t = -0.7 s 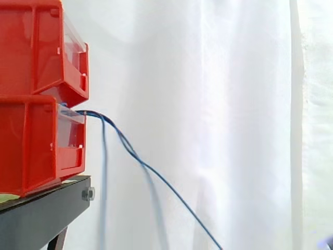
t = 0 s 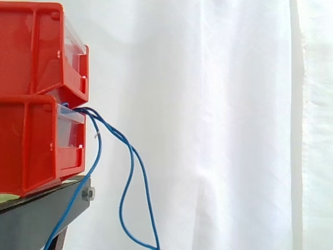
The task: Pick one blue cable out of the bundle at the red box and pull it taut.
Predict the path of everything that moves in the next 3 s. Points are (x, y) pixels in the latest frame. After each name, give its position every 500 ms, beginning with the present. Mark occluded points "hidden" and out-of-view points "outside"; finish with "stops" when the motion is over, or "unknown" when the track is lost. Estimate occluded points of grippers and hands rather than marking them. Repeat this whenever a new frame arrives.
blue cable: (139, 160) (121, 168) stops
blue cable: (131, 174) (116, 176) stops
blue cable: (89, 173) (79, 170) stops

